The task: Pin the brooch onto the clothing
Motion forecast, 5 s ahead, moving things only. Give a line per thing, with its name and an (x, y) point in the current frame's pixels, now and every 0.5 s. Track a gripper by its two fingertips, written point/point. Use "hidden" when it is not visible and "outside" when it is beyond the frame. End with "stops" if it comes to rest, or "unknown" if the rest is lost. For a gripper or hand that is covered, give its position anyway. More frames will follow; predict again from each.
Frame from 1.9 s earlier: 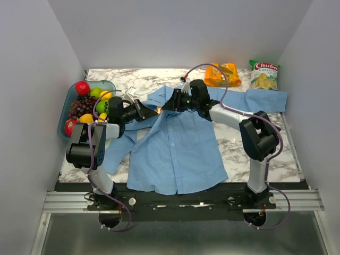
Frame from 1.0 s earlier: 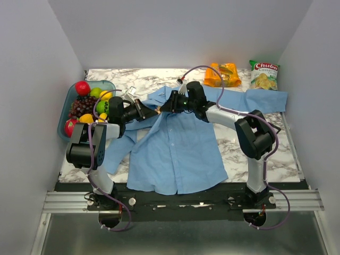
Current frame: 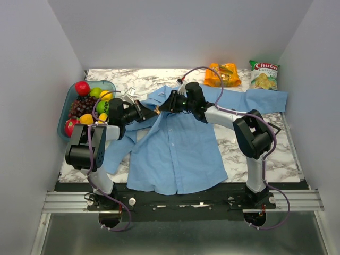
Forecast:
robot's left gripper: (157, 113)/(157, 113) (158, 115)/(158, 115) (159, 115)/(159, 115) (160, 116)/(160, 116) (160, 116)/(160, 116) (160, 117)/(160, 117) (160, 117)/(160, 117) (161, 117)/(161, 117) (164, 117)/(164, 117) (160, 115)/(160, 115) (162, 113)/(162, 113)
robot's right gripper: (159, 109)/(161, 109) (159, 111)/(161, 112) (160, 111)/(162, 112) (160, 111)/(163, 112) (160, 111)/(163, 111) (160, 111)/(163, 112) (160, 111)/(163, 112) (161, 110)/(163, 111) (162, 108)/(165, 109) (167, 101)/(174, 104) (177, 106)/(183, 107)

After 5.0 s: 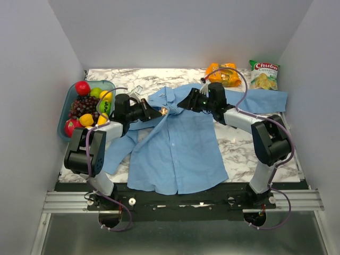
robot's right gripper: (177, 106)/(183, 107) (176, 114)/(181, 114) (176, 115)/(179, 115) (173, 114)/(176, 113) (170, 114)/(172, 114) (169, 115)/(171, 115) (168, 114)/(170, 114) (166, 114)/(168, 113) (165, 114)/(166, 114) stops

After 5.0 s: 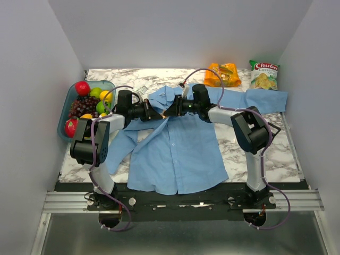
robot's left gripper: (163, 117)/(163, 117) (163, 117)/(163, 117) (163, 117)/(163, 117) (163, 117)/(163, 117) (163, 117)/(163, 117) (163, 116)/(163, 116) (163, 116)/(163, 116) (162, 116)/(162, 116) (162, 118)/(162, 118) (161, 120)/(161, 120) (150, 113)/(160, 112)
robot's right gripper: (163, 114)/(165, 114) (163, 115)/(165, 115) (163, 115)/(165, 115) (163, 115)/(165, 115) (163, 115)/(165, 115) (163, 115)/(166, 115) (163, 116)/(165, 115) (164, 115)/(166, 115) (164, 114)/(166, 114) (164, 108)/(169, 107) (180, 109)/(188, 108)

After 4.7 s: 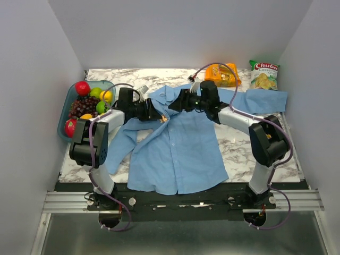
black hinged display case: (268, 134) (268, 134) (268, 134) (268, 133) (268, 133) (264, 131) (259, 128) (258, 128) (257, 127) (255, 125) (253, 123)
round gold brooch: (266, 137) (266, 137) (266, 137) hidden hidden hidden (257, 131) (256, 131) (255, 130) hidden hidden
robot's left gripper: (157, 118)/(162, 117) (143, 109)/(155, 109) (151, 106)/(164, 110) stops
robot's right gripper: (169, 107)/(175, 106) (206, 110)/(215, 111) (254, 123)/(264, 129) (262, 135)/(271, 141) (264, 136)/(273, 141) (263, 134)/(272, 138) (254, 131)/(262, 135) (252, 127)/(262, 131) (251, 130)/(261, 134) (253, 129)/(259, 131) (255, 129)/(259, 130)

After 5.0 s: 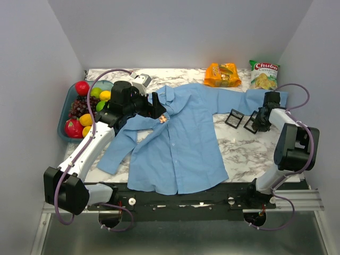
black hinged display case: (253, 123) (253, 123) (253, 123) (253, 123) (253, 123) (253, 122) (252, 122) (250, 120) (249, 126) stops
robot's right gripper: (255, 129)/(259, 130) (253, 125)/(262, 129) (252, 126)/(262, 131) (252, 123)/(262, 128) (253, 123)/(263, 127) (255, 124)/(262, 127) (253, 123)/(260, 127) (252, 121)/(258, 125) (249, 129)/(256, 132) stops

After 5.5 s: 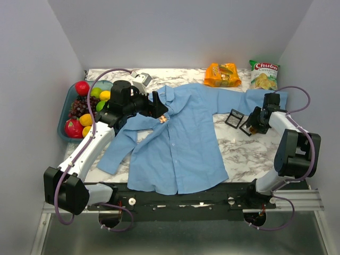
round gold brooch: (253, 130) (256, 135) (257, 136) (257, 137) (257, 135) (244, 138) (230, 142) (224, 143) stops
robot's right gripper: (248, 127)/(256, 131) (250, 129)/(259, 134) (253, 133)/(263, 138) (253, 136)/(262, 140) (255, 135)/(260, 137) (247, 138)/(252, 140) (222, 144)/(229, 146) (225, 133)/(236, 136) (220, 141)/(230, 145) (219, 138)/(228, 143) (218, 140)/(228, 144)

